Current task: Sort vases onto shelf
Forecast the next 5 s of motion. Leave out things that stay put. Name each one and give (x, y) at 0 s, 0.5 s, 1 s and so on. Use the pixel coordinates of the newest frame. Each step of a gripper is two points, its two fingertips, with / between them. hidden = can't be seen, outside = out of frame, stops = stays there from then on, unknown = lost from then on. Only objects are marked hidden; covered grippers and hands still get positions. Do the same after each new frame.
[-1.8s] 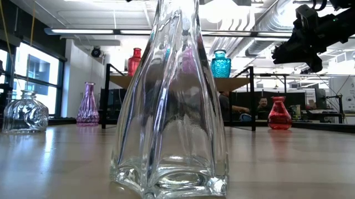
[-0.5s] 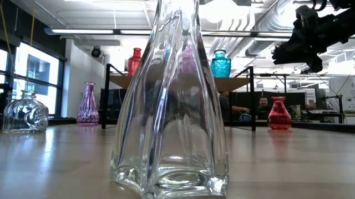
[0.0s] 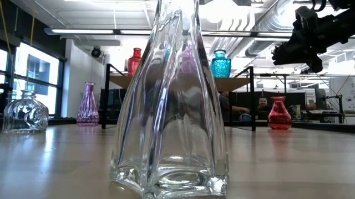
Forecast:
clear twisted glass vase: (171, 105) (171, 105) (167, 104) (180, 98) (180, 64) (173, 43) (171, 48) (168, 54) (166, 59) (164, 62) (163, 64)
robot's left gripper: outside outside outside outside outside (167, 8)/(167, 7) (159, 26)/(159, 26) (162, 34)/(162, 34) (162, 40)/(162, 40) (159, 44)/(159, 44) (161, 48)/(161, 48)

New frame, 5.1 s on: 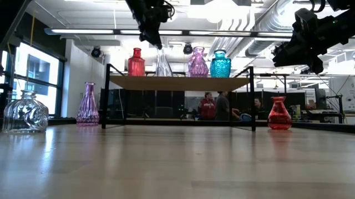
robot's left gripper: (160, 48)/(161, 48) (162, 51)/(162, 50) (163, 51)/(164, 50) (164, 51)/(165, 50) (164, 51)/(165, 50) (165, 51)/(166, 50) (165, 51)/(167, 50) (165, 45)/(167, 44) (151, 24)/(152, 22) (127, 4)/(128, 0) outside

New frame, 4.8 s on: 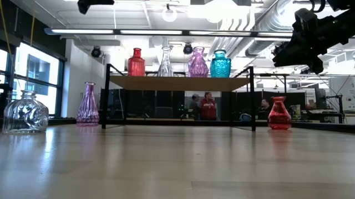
robot's left gripper: (114, 3)/outside outside outside outside outside outside outside outside stops
robot's right gripper: (272, 62)/(273, 65) (271, 61)/(273, 64) (273, 62)/(275, 66) (298, 35)/(299, 42) outside outside outside outside outside outside outside

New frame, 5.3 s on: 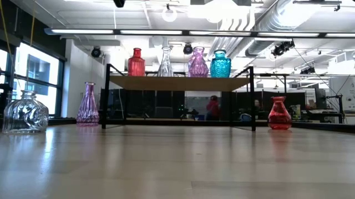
teal square embossed vase: hidden hidden hidden hidden hidden hidden (287, 42) (271, 43) (255, 43) (234, 44) (230, 52)
robot's right gripper: outside outside outside outside outside (317, 8)/(317, 8) (281, 13)/(281, 13) (266, 17)/(267, 17) (252, 19)/(252, 19) (233, 26)/(233, 26) (229, 36)/(229, 36)

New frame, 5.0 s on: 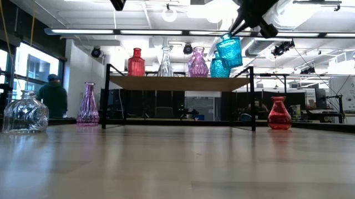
teal square embossed vase: (230, 52) (229, 55) (221, 61) (222, 64) stops
robot's right gripper: (229, 36)/(229, 36) (228, 40)/(228, 40) (221, 47)/(221, 47) (225, 50)/(225, 50) (224, 45)/(224, 45) (219, 43)/(219, 43) (217, 52)/(217, 52) (223, 57)/(223, 57) (215, 51)/(215, 51) (211, 53)/(211, 53) (211, 54)/(211, 54)

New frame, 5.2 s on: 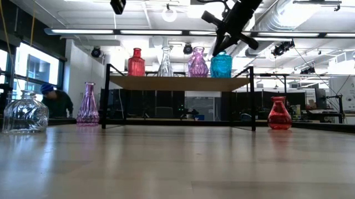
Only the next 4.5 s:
robot's left gripper: outside outside outside outside outside (130, 34)/(130, 25) (85, 49)/(87, 40) (29, 66)/(29, 60) (38, 79)/(38, 76) (38, 80)/(39, 77)
robot's right gripper: (213, 56)/(213, 56) (216, 57)/(216, 57) (210, 25)/(210, 25) (239, 1)/(239, 1) outside (277, 3)/(278, 3) (278, 4)/(278, 4) (277, 7)/(277, 7) (274, 15)/(274, 15) (273, 17)/(273, 17)

